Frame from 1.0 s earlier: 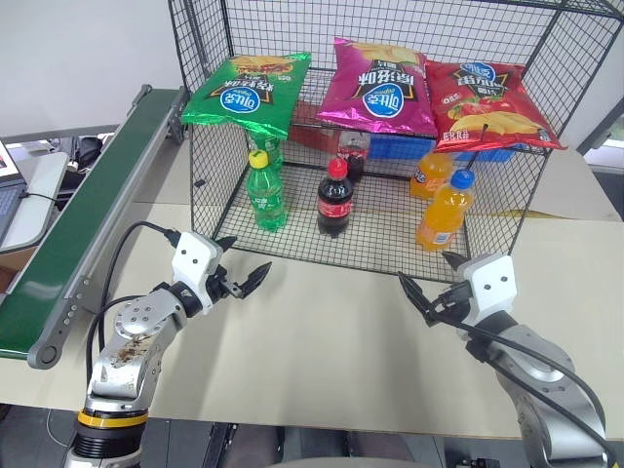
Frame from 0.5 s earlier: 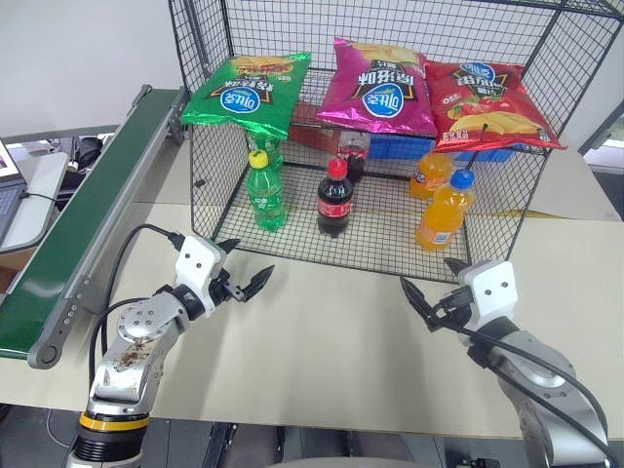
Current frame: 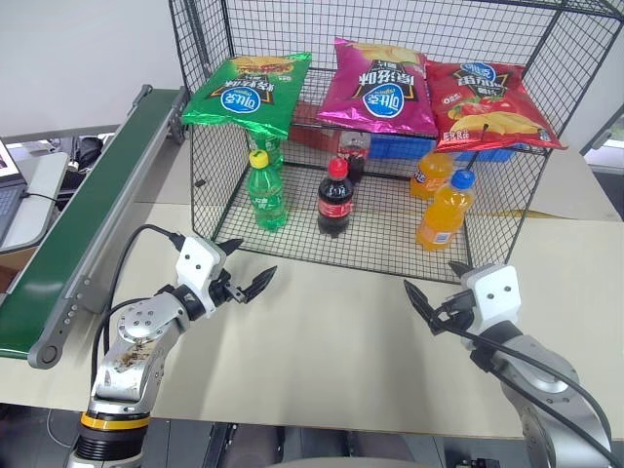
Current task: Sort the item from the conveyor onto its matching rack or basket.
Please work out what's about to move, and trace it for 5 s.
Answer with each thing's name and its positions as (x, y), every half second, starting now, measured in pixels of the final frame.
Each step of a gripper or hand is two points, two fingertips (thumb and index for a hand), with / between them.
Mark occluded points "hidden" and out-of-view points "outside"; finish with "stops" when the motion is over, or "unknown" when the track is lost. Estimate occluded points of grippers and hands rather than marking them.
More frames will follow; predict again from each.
green soda bottle with yellow cap: (265, 193) (265, 193) (265, 193) (265, 193) (265, 193) (225, 159) (80, 35) (136, 79) (116, 101) (96, 123) (61, 160)
left gripper: (244, 239)/(277, 265) (246, 238)/(279, 265) (247, 238)/(280, 264) (246, 236)/(279, 263) (245, 235)/(277, 263) (247, 238)/(280, 267) (246, 245)/(278, 272) (222, 240)/(256, 262) (122, 214)/(165, 223) (21, 188)/(74, 183) (11, 190)/(64, 179)
right gripper: (404, 279)/(449, 262) (405, 279)/(449, 262) (406, 279)/(450, 261) (406, 277)/(452, 261) (402, 282)/(449, 268) (403, 282)/(450, 266) (401, 281)/(447, 264) (390, 268)/(434, 244) (341, 235)/(371, 192) (292, 201)/(308, 140) (268, 200)/(284, 133)
human hand: outside outside outside outside (220, 156)/(237, 164) (215, 131)/(239, 138) (50, 23)/(74, 23) (131, 60)/(154, 62) outside outside outside

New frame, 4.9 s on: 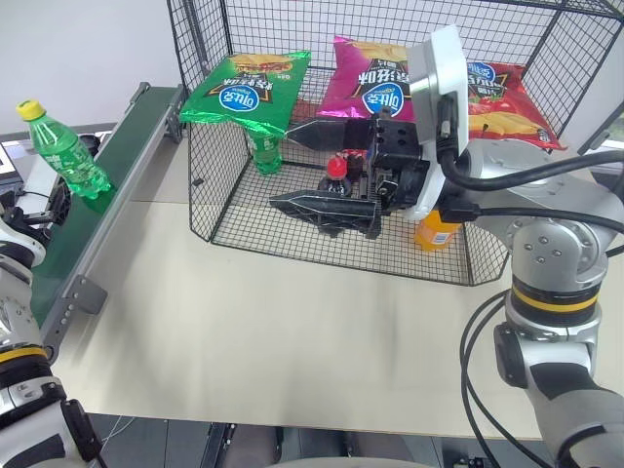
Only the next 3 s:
green soda bottle with yellow cap: (67, 153) (38, 187) (77, 208) (217, 213) (282, 188) (287, 184) (280, 187)
left gripper: (11, 191)/(64, 179) (14, 185)/(63, 177) (58, 198)/(107, 204) (203, 201)/(246, 217) (267, 182)/(305, 191) (268, 186)/(304, 196) (255, 204)/(289, 219)
right gripper: (269, 202)/(285, 135) (264, 193)/(284, 128) (295, 220)/(314, 159) (325, 249)/(353, 205) (331, 233)/(373, 202) stops

